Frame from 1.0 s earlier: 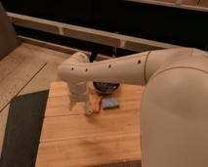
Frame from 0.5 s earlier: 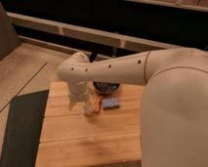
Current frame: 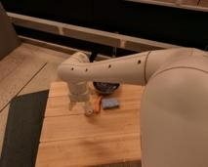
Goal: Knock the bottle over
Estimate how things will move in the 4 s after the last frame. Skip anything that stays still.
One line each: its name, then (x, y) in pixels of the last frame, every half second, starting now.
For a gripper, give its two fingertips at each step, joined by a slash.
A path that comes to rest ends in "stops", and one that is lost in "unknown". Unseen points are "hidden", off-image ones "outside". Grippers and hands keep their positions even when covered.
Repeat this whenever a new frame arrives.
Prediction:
small clear bottle with white label: (88, 103) (88, 103) (88, 103) (89, 103) (89, 102) (89, 102) (86, 99) (82, 96) (79, 95)
robot's right gripper: (72, 110)/(93, 108) (72, 110)/(93, 108) (72, 110)/(93, 108) (67, 112)/(87, 109) (64, 114)/(83, 110) (70, 110)/(89, 106) (72, 101)/(89, 96) (68, 98)/(85, 91) (65, 100)/(83, 95)

